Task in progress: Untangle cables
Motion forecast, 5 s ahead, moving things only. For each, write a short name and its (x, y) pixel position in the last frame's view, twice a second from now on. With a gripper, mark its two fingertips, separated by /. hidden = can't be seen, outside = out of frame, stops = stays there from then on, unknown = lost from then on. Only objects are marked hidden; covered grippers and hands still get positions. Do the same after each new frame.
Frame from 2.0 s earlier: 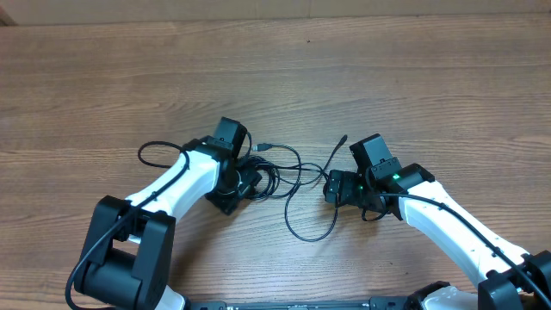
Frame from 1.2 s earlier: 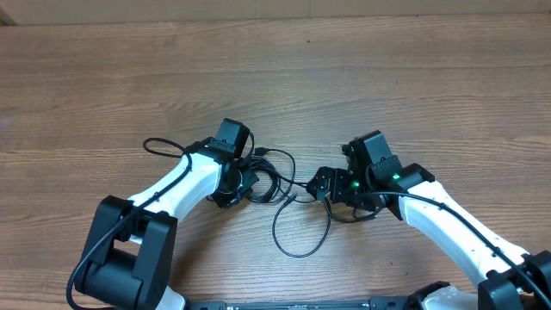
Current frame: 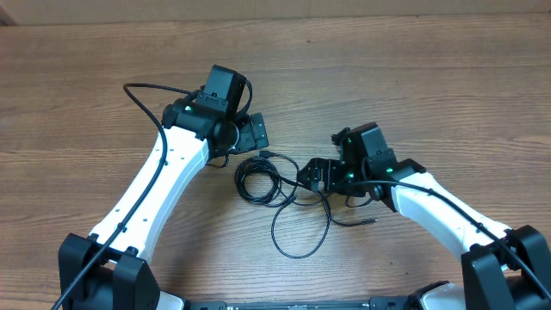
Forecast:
long coiled black cable: (281, 191) (281, 191) (281, 191) (281, 189) (281, 185) (284, 174) (292, 166) (300, 161) (286, 167) (270, 158) (273, 159)
short black cable: (269, 179) (269, 179) (269, 179) (269, 177) (269, 173) (271, 160) (280, 152) (290, 148) (272, 145) (244, 139) (248, 141)
robot's left gripper: (219, 148)/(260, 137) (219, 147)/(261, 143) (223, 165)/(258, 160) (234, 173)/(251, 174) (241, 178)/(242, 178) (254, 147)/(255, 147) (262, 147)/(262, 148) (281, 144)/(281, 144) (250, 122)/(250, 122) (218, 116)/(218, 116) (232, 116)/(233, 116)
robot's right gripper: (302, 177)/(333, 182) (316, 166)/(348, 173) (316, 170)/(349, 177) (316, 171)/(349, 178) (306, 174)/(334, 179) (295, 171)/(317, 160) (294, 157)/(316, 140) (295, 177)/(300, 172) (304, 195)/(304, 195) (330, 193)/(330, 193) (336, 172)/(358, 177)

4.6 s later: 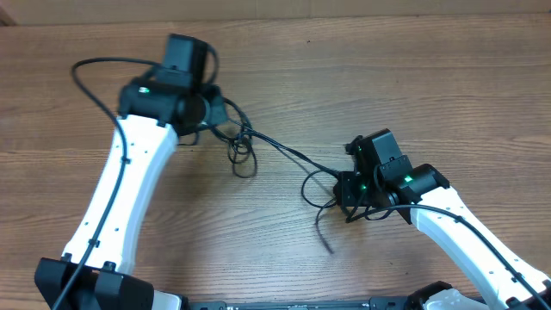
long coiled black cable: (267, 155) (275, 160) (283, 165) (292, 166) (298, 165) (303, 163) (307, 160) (308, 157) (311, 152) (310, 148) (307, 153)
short black cable: (238, 138) (250, 142) (262, 146) (275, 152) (284, 151) (290, 149) (294, 146) (294, 144) (295, 141) (294, 139) (290, 144)
robot's left gripper: (207, 113)/(208, 113) (242, 119)/(242, 119) (251, 123)/(251, 123) (267, 128)/(268, 129) (280, 129)/(281, 129) (283, 126)/(283, 126) (293, 132)/(293, 132) (291, 139)/(291, 139) (288, 144)/(289, 144) (274, 149)/(275, 149) (273, 143)/(274, 143)
robot's right gripper: (339, 191)/(339, 191) (331, 170)/(356, 176) (308, 161)/(334, 166) (292, 154)/(313, 156) (292, 154)/(312, 157) (296, 157)/(317, 162) (297, 145)/(319, 152) (295, 128)/(315, 136) (299, 116)/(320, 124) (335, 91)/(351, 105) (321, 126)/(343, 137)

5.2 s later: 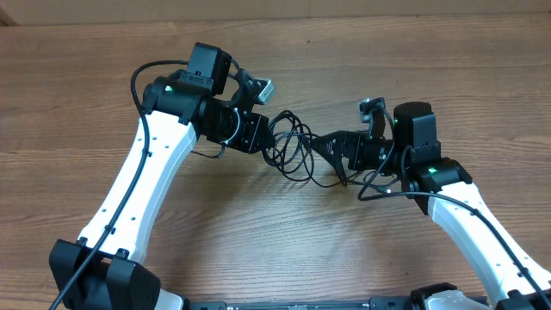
long coiled black cable: (306, 155) (287, 176) (286, 174) (286, 174) (286, 174) (286, 174) (284, 175) (282, 174) (284, 166) (293, 164) (297, 166)
short black cable: (288, 146) (265, 174) (263, 171) (263, 171) (263, 171) (263, 171) (262, 172) (260, 171) (261, 162) (270, 164) (271, 170)
robot's left gripper: (273, 143)/(274, 143) (252, 137)/(287, 146) (232, 171)/(262, 155) (218, 164)/(232, 155) (221, 162)/(233, 155) (224, 164)/(231, 160) (232, 160)/(233, 159) (231, 150)/(232, 150) (262, 145)/(262, 145) (288, 154)/(288, 154) (290, 154)/(291, 154)
robot's right gripper: (313, 143)/(335, 144) (323, 152)/(344, 147) (328, 160)/(353, 159) (329, 164)/(356, 164) (330, 163)/(357, 164) (330, 164)/(358, 164) (331, 168)/(358, 171) (321, 177)/(347, 180) (286, 173)/(313, 184) (276, 156)/(303, 162) (292, 157)/(302, 159)

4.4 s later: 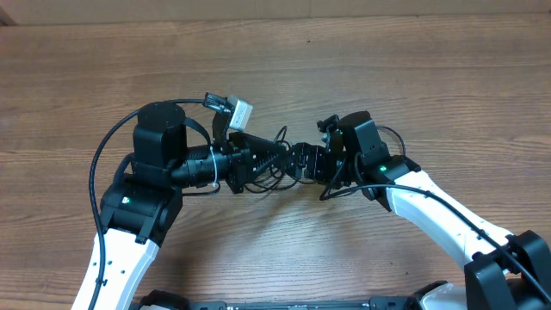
long coiled black cable: (293, 164) (296, 165) (296, 162) (290, 152) (288, 149) (288, 149) (288, 149) (288, 149) (288, 149) (285, 156) (262, 150)
short black cable: (269, 163) (271, 169) (265, 165) (247, 146) (244, 141) (244, 141) (244, 141) (244, 141) (244, 141) (244, 150) (225, 143)
robot's left gripper: (285, 153)/(285, 153) (291, 151)/(291, 152) (276, 162)/(276, 162) (217, 110)/(217, 110) (177, 131)/(216, 124) (203, 172)/(225, 152) (208, 160)/(216, 147) (213, 170)/(224, 155) (214, 169)/(221, 160) (215, 178)/(215, 178) (201, 138)/(201, 138)
robot's right gripper: (277, 163)/(304, 171) (289, 150)/(298, 152) (305, 173)/(330, 181) (307, 175)/(337, 183) (307, 176)/(340, 186) (308, 175)/(343, 185) (308, 177)/(344, 187) (308, 177)/(344, 187) (309, 181)/(345, 192) (303, 189)/(338, 200) (266, 197)/(287, 199)

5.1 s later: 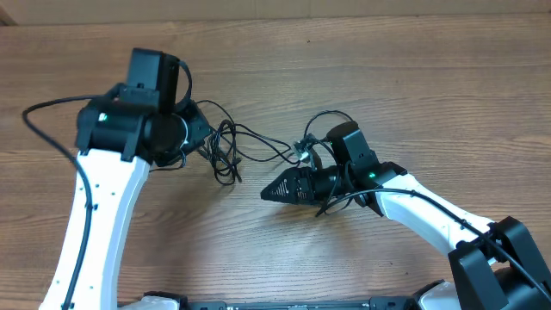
long coiled black cable: (257, 148) (276, 161) (297, 162) (302, 154) (299, 150) (299, 150) (299, 150) (291, 141) (281, 130) stops
short black cable: (220, 140) (249, 148) (270, 147) (255, 148) (241, 150) (241, 150) (241, 150) (236, 125) (231, 92) (239, 90) (244, 90)
robot's left gripper: (200, 137)/(200, 137) (247, 115)/(247, 115) (277, 106)/(277, 106) (221, 68)/(221, 68) (158, 142)/(184, 112) (179, 121)/(221, 120) (168, 108)/(202, 112) (180, 95)/(180, 95) (201, 63)/(201, 63) (219, 63)/(220, 63) (240, 69)/(240, 69)
robot's right gripper: (264, 195)/(283, 197) (261, 159)/(285, 159) (275, 136)/(301, 148) (372, 145)/(397, 171) (368, 151)/(400, 175) (365, 165)/(397, 189) (364, 160)/(395, 184) (356, 167)/(389, 188) (281, 166)/(306, 167) (227, 179)/(252, 156) (232, 148)/(257, 133)

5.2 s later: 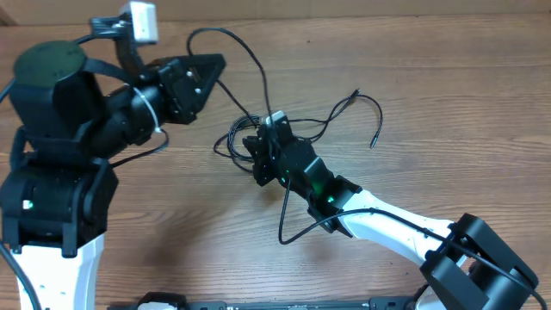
short black cable: (235, 89) (201, 96) (196, 118) (167, 157) (182, 186) (218, 195) (230, 198) (230, 205) (229, 210) (232, 209) (219, 190)
robot's left gripper: (225, 67)/(225, 67) (157, 83)/(157, 83) (172, 108)/(172, 108) (114, 139)/(114, 139) (111, 148)/(111, 148) (170, 142)/(171, 142) (242, 178)/(242, 178) (259, 226)/(259, 226) (255, 216)/(273, 216) (267, 223)/(282, 227) (266, 218)/(266, 218)
robot's right gripper: (248, 140)/(248, 139) (279, 153)/(279, 153) (293, 162)/(293, 162) (233, 169)/(233, 169) (189, 204)/(191, 202) (241, 154)/(272, 143) (364, 125)/(407, 133) (379, 138)/(422, 150) (376, 144)/(419, 155) (376, 146)/(419, 157) (372, 150)/(415, 162)

